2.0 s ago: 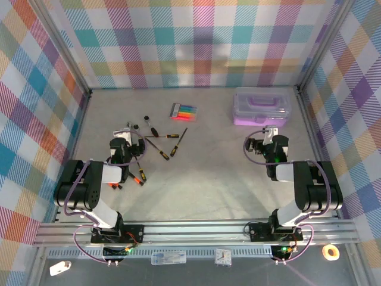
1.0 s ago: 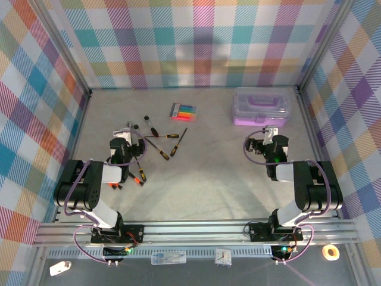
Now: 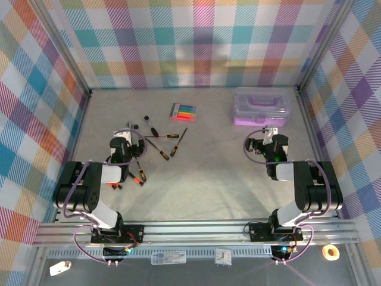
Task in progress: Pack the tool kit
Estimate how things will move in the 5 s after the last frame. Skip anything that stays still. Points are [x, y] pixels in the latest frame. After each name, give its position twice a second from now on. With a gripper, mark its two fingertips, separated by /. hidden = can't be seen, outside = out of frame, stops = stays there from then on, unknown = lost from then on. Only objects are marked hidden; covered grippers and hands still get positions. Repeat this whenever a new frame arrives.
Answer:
purple toolbox with clear lid: [261, 107] [261, 107] [261, 107] [261, 107] [261, 106] [260, 105] [263, 112] [263, 113] [263, 111] [248, 125] [230, 145]
robot's left gripper: [121, 140]/[141, 139] [102, 106]/[126, 102] [96, 136]/[114, 123] [125, 142]/[138, 132] [130, 143]/[144, 134] [132, 142]/[145, 134] [136, 144]/[149, 136] [150, 143]/[164, 136] [153, 144]/[167, 139] [153, 139]/[168, 133] [165, 143]/[180, 140]
robot's right gripper: [250, 138]/[269, 137] [263, 104]/[284, 110] [267, 121]/[282, 137] [267, 105]/[277, 123] [263, 104]/[270, 123] [263, 103]/[269, 119] [270, 111]/[279, 126] [269, 108]/[281, 124] [266, 110]/[274, 122] [254, 124]/[263, 132] [225, 149]/[237, 151]

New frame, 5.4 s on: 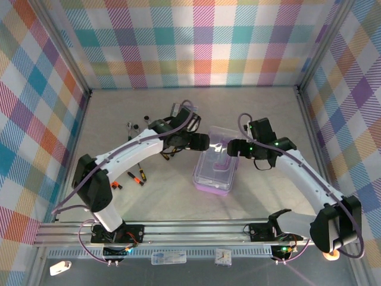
purple toolbox with clear lid: [217, 160] [219, 161] [217, 161] [216, 161] [208, 155] [205, 153] [205, 153] [204, 152] [204, 152] [203, 150] [202, 148]
robot's left gripper: [189, 143]/[205, 145] [201, 146]/[219, 151] [202, 149]/[222, 156] [203, 152]/[218, 158] [193, 147]/[206, 149] [189, 146]/[202, 147] [189, 145]/[202, 147] [189, 145]/[202, 147] [189, 143]/[202, 146] [187, 143]/[199, 145] [187, 143]/[199, 144]
robot's right gripper: [231, 149]/[249, 151] [241, 149]/[257, 158] [237, 148]/[251, 157] [235, 149]/[248, 158] [229, 144]/[237, 152] [226, 151]/[231, 159] [221, 154]/[224, 161] [220, 154]/[223, 158] [223, 149]/[226, 152] [218, 151]/[222, 157] [218, 147]/[220, 153]

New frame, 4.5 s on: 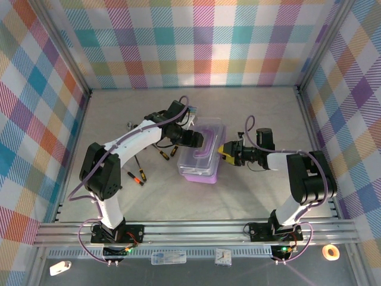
purple toolbox with clear lid: [202, 150] [202, 148] [203, 144] [214, 147] [224, 150] [226, 151] [226, 151] [227, 150] [229, 148] [228, 148] [225, 147]
robot's left gripper: [187, 143]/[199, 145] [187, 143]/[199, 144] [185, 141]/[198, 142] [174, 155]/[182, 157] [175, 150]/[184, 153] [181, 140]/[197, 143] [192, 141]/[211, 145] [198, 141]/[215, 144] [198, 141]/[216, 145] [199, 141]/[217, 144] [200, 143]/[207, 144]
robot's right gripper: [218, 151]/[222, 157] [219, 147]/[220, 153] [221, 139]/[221, 147] [220, 140]/[220, 142] [232, 133]/[240, 138] [245, 143]/[258, 150] [243, 140]/[260, 148] [243, 137]/[256, 144] stops

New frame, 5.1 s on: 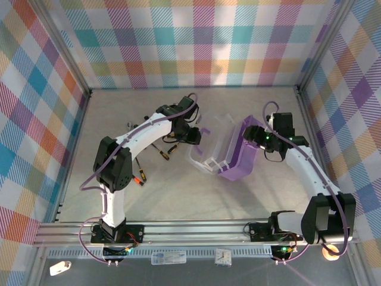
purple toolbox with clear lid: [224, 147] [222, 150] [219, 153] [217, 154] [218, 152] [222, 138] [223, 139] [224, 143] stops
robot's left gripper: [194, 142]/[198, 143] [188, 149]/[192, 149] [196, 156]/[202, 156] [189, 146]/[202, 148] [167, 138]/[182, 137] [167, 141]/[181, 139] [166, 136]/[181, 134] [165, 133]/[179, 132] [143, 130]/[158, 125] [117, 129]/[124, 125] [121, 142]/[130, 137]
robot's right gripper: [246, 135]/[257, 142] [251, 149]/[263, 157] [252, 154]/[265, 162] [257, 142]/[269, 149] [249, 169]/[256, 172] [256, 152]/[258, 152] [257, 147]/[259, 147] [256, 151]/[262, 150] [256, 133]/[268, 134] [246, 136]/[257, 139] [241, 139]/[250, 143]

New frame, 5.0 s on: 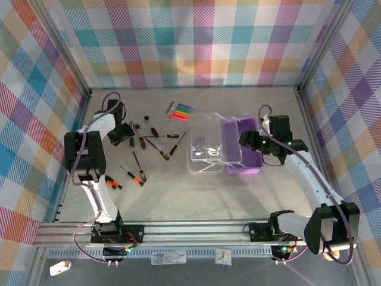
green-handled ratchet wrench: [130, 135] [130, 135] [130, 135] hidden hidden hidden [171, 118] [184, 120] [205, 123] [207, 124] [213, 126]
robot's left gripper: [121, 142]/[130, 137] [124, 141]/[133, 136] [128, 146]/[134, 143] [129, 145]/[131, 144] [132, 143]/[134, 142] [141, 142]/[143, 141] [161, 134]/[164, 133] [187, 133]/[189, 133] [203, 138]/[205, 138] [205, 139]/[208, 139] [195, 135]/[210, 137]
robot's right gripper: [241, 139]/[250, 143] [238, 139]/[246, 143] [237, 140]/[246, 143] [238, 141]/[246, 145] [238, 141]/[247, 144] [237, 140]/[245, 144] [231, 131]/[240, 135] [212, 124]/[220, 128] [205, 121]/[211, 125] [204, 121]/[206, 123] [208, 119]/[209, 120]

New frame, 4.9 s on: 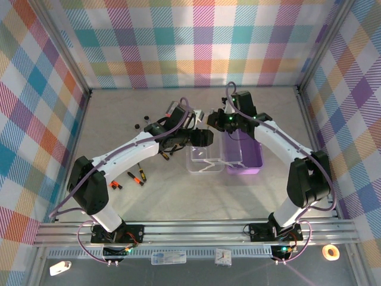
green-handled ratchet wrench: [208, 125] [232, 127] [245, 132] [241, 139] [238, 145] [236, 146] stops
robot's left gripper: [200, 138]/[212, 139] [161, 132]/[184, 132] [150, 134]/[173, 133] [152, 135]/[175, 133] [154, 136]/[177, 134] [154, 135]/[177, 133] [143, 133]/[167, 129] [133, 128]/[157, 125] [126, 132]/[136, 127] [134, 132]/[144, 127] [135, 136]/[139, 134]
robot's right gripper: [207, 122]/[207, 123] [222, 117]/[223, 117] [252, 130]/[253, 131] [243, 144]/[244, 145] [238, 145]/[240, 146] [239, 141]/[242, 142] [248, 130]/[254, 131] [248, 131]/[256, 134] [243, 134]/[250, 137] [241, 136]/[247, 139] [240, 137]/[246, 139]

